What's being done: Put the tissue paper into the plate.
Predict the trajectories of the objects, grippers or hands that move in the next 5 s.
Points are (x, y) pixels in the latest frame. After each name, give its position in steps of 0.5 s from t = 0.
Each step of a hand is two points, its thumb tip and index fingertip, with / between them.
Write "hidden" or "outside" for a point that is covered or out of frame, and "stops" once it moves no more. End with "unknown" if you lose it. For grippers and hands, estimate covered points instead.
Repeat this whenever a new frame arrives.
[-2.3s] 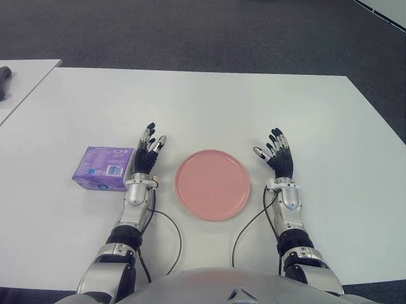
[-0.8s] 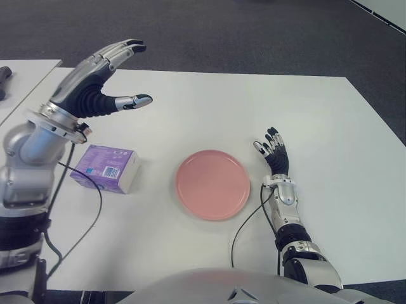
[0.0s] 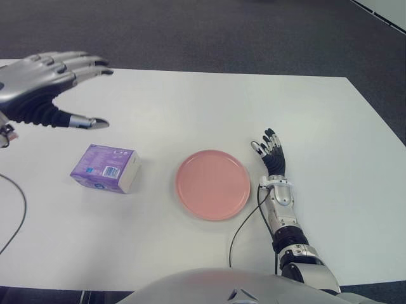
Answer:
left robot hand: (108, 124)/(113, 72) (95, 154)/(100, 115) (92, 165)/(98, 129) (96, 164)/(102, 129) (101, 162)/(109, 129) (107, 162)/(115, 129) (107, 168)/(117, 134) (105, 177)/(117, 143) (103, 186)/(117, 150) (99, 190)/(114, 155) (101, 189)/(115, 153)
right robot hand: (252, 143)/(266, 131) (251, 142)/(265, 130) (249, 143)/(262, 129) (248, 139)/(261, 126) (247, 139)/(260, 125) (248, 140)/(261, 125) stops

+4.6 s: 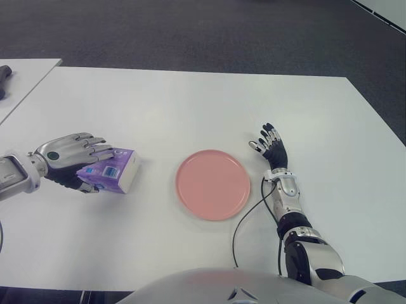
purple tissue pack: (105, 169) (107, 168) (108, 167) (110, 166) (111, 165) (113, 164) (116, 162) (119, 160) (120, 159) (122, 158) (124, 156)
left robot hand: (98, 191)/(113, 155) (102, 189)/(116, 153) (106, 187)/(119, 151) (109, 185)/(122, 149) (111, 184)/(124, 149) (114, 183)/(126, 149) (118, 181)/(129, 148) (121, 179)/(132, 147) (124, 178)/(133, 146) (126, 177)/(134, 144) (129, 174)/(134, 142)
right robot hand: (249, 143)/(264, 125) (250, 144)/(264, 127) (250, 146)/(265, 128) (251, 147)/(265, 129) (251, 147)/(265, 129) (251, 148)/(265, 129) (252, 148)/(266, 130) stops

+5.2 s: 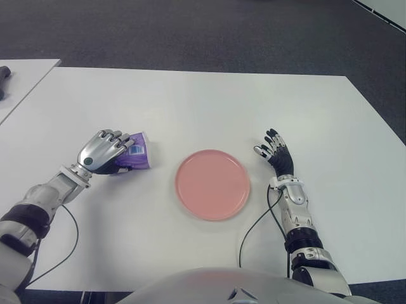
purple tissue pack: (126, 154) (127, 151) (128, 149) (145, 134) (162, 119) (179, 105) (196, 128) (201, 151) (202, 160) (204, 162) (207, 165)
left robot hand: (131, 168)/(134, 141) (135, 163)/(137, 139) (136, 162)/(138, 137) (155, 152)/(158, 121) (173, 142)/(177, 106) (192, 132)/(197, 91) (205, 152)/(215, 116) (203, 169)/(216, 142) (202, 175)/(216, 152) (204, 176)/(219, 153) (206, 179)/(222, 155)
right robot hand: (254, 148)/(267, 132) (256, 146)/(268, 132) (256, 146)/(268, 132) (255, 145)/(267, 131) (254, 143)/(266, 130) (253, 142)/(265, 129) (254, 144)/(266, 129) (258, 155)/(269, 138) stops

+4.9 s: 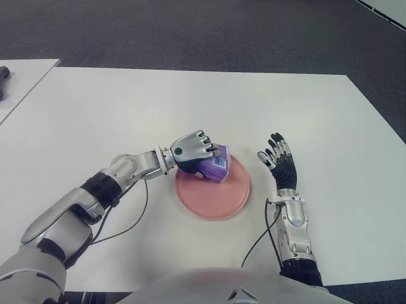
purple tissue pack: (206, 163) (211, 175) (215, 186) (215, 181) (211, 180) (210, 179) (208, 178) stops
left robot hand: (205, 177)/(221, 153) (210, 190)/(225, 163) (214, 201)/(231, 172) (214, 195)/(239, 167) (214, 197)/(241, 164) (214, 196)/(240, 161) (214, 194)/(238, 159) (215, 178)/(233, 137) (212, 152)/(222, 104) (204, 114)/(205, 64) (186, 98)/(178, 61)

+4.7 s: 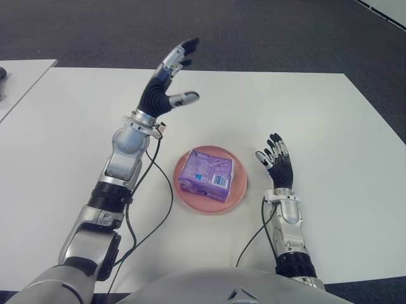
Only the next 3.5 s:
left robot hand: (199, 96)/(196, 46) (177, 100)/(166, 70) (161, 108)/(144, 93) (170, 127)/(152, 111) (176, 143)/(158, 126) stops

